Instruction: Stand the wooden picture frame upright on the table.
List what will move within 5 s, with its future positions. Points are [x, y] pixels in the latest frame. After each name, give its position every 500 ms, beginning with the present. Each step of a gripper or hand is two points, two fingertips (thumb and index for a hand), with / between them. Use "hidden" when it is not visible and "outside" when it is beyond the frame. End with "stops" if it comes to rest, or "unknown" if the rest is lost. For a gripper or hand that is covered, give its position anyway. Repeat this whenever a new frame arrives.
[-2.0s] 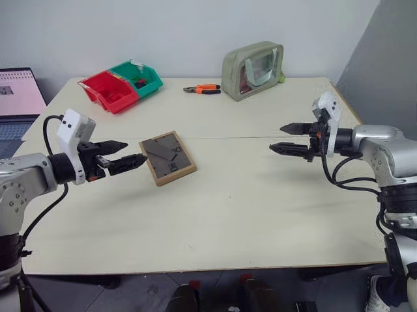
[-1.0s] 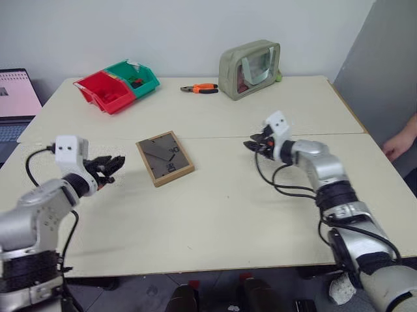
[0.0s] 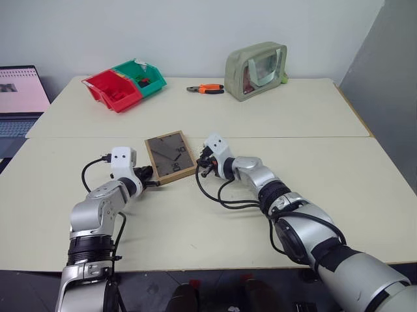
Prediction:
wooden picture frame: [171, 157] [180, 159] [197, 171] [207, 190] [207, 194] [208, 194] [206, 193] [206, 192] [206, 191] [206, 185] [203, 163]
left gripper: [154, 169]/[150, 168] [162, 174]/[160, 172] [177, 187]/[175, 185] [184, 208]/[182, 206] [180, 211]/[178, 209] [178, 202]/[175, 203] [187, 202]/[183, 204] [195, 205]/[190, 208] [203, 209]/[198, 211] [208, 206]/[202, 209] [207, 188]/[202, 191]
right gripper: [197, 162]/[199, 160] [203, 172]/[205, 170] [220, 184]/[222, 183] [232, 204]/[234, 203] [239, 188]/[240, 186] [240, 187]/[241, 186] [237, 191]/[238, 190] [234, 192]/[235, 190] [230, 193]/[232, 191] [228, 188]/[230, 185] [219, 165]/[225, 156]

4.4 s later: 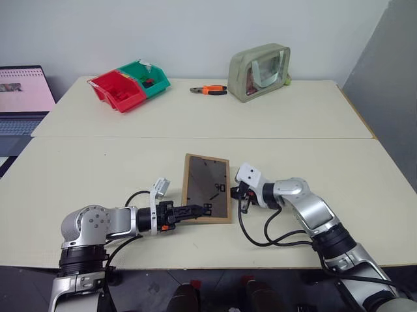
wooden picture frame: [207, 189] [203, 168] [200, 146] [200, 140] [202, 146] [204, 151] [206, 155] [207, 159] [209, 163] [215, 169] [216, 172]
left gripper: [208, 210]/[203, 213] [207, 191]/[202, 195] [206, 173]/[201, 177] [207, 168]/[202, 172] [209, 174]/[204, 178] [211, 181]/[205, 184] [211, 184]/[206, 188] [211, 186]/[205, 190] [210, 188]/[205, 193] [214, 196]/[208, 200] [216, 191]/[209, 198]
right gripper: [229, 192]/[231, 190] [221, 170]/[226, 162] [212, 147]/[222, 134] [199, 143]/[211, 127] [195, 153]/[208, 134] [200, 158]/[211, 138] [211, 153]/[218, 141] [227, 141]/[229, 148] [243, 129]/[240, 154] [228, 143]/[229, 168] [225, 155]/[230, 167]
human hand: outside outside outside outside [401, 174]/[404, 179] [405, 179]/[408, 184] [412, 190]/[415, 194] outside outside [404, 177]/[408, 183] [401, 174]/[406, 180]

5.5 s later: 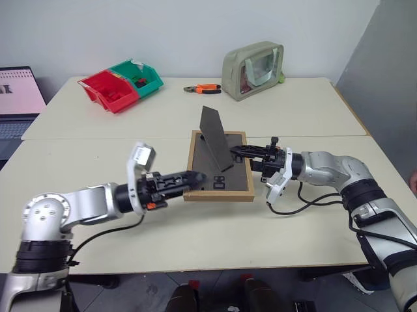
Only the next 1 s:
wooden picture frame: [219, 165] [210, 159] [201, 153]
left gripper: [207, 177]/[197, 187] [187, 184]/[171, 184] [167, 190]/[144, 181]
right gripper: [230, 150]/[233, 163] [218, 157]/[222, 163] [205, 165]/[210, 163]

